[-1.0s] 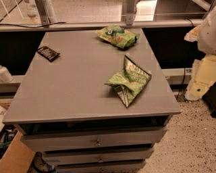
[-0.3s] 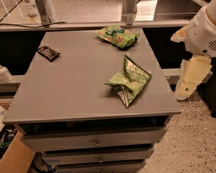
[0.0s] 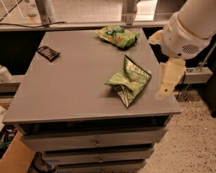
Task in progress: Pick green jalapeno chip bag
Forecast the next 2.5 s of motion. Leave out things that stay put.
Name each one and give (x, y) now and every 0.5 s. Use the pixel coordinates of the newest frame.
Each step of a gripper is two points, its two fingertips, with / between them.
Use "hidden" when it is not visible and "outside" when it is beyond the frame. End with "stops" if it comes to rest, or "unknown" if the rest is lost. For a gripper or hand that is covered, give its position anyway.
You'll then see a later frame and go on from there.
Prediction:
robot gripper: (161, 97)/(149, 41) (137, 103)/(121, 49) (127, 105)/(110, 56) (122, 103)/(107, 62) (120, 95)/(110, 68) (117, 87)/(112, 74)

